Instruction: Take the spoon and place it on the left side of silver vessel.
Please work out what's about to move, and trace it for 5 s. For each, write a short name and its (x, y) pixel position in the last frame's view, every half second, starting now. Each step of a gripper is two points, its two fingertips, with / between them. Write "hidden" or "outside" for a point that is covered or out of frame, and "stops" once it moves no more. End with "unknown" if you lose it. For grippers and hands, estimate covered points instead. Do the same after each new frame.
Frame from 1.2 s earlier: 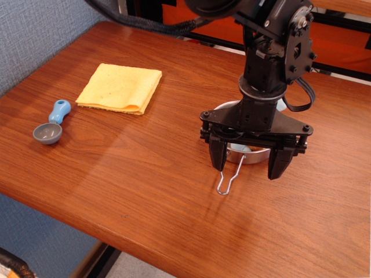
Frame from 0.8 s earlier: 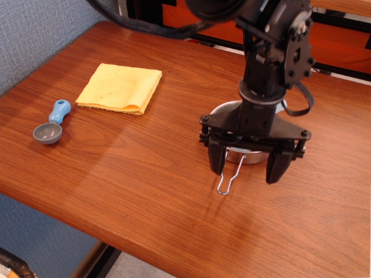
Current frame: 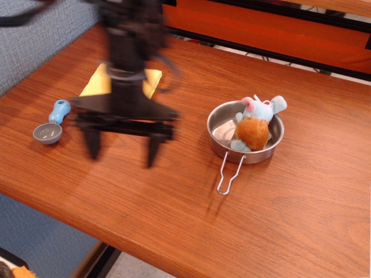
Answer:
gray spoon with blue handle: (53, 123) (53, 123) (53, 123) (53, 123) (53, 124) (53, 125) (53, 125) (77, 115) (134, 109) (210, 119) (266, 136)
black robot gripper: (94, 160)/(150, 167) (13, 145)/(62, 148) (3, 123)/(43, 124) (14, 109)/(56, 110) (29, 117)/(67, 116) (36, 122)/(66, 121) (42, 127)/(65, 127) (69, 118)/(90, 118) (125, 111)/(145, 113) (199, 120)/(221, 124) (253, 134)/(277, 142)

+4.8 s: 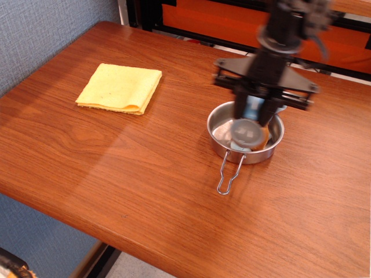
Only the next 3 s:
gray spoon with blue handle: (250, 120) (289, 159) (298, 177) (299, 184) stops
black robot gripper: (238, 119)/(261, 126) (276, 156)/(301, 166) (285, 174)/(311, 184) (284, 181)/(313, 192) (242, 166)/(278, 179) (190, 146)/(233, 162) (139, 127)/(188, 144)

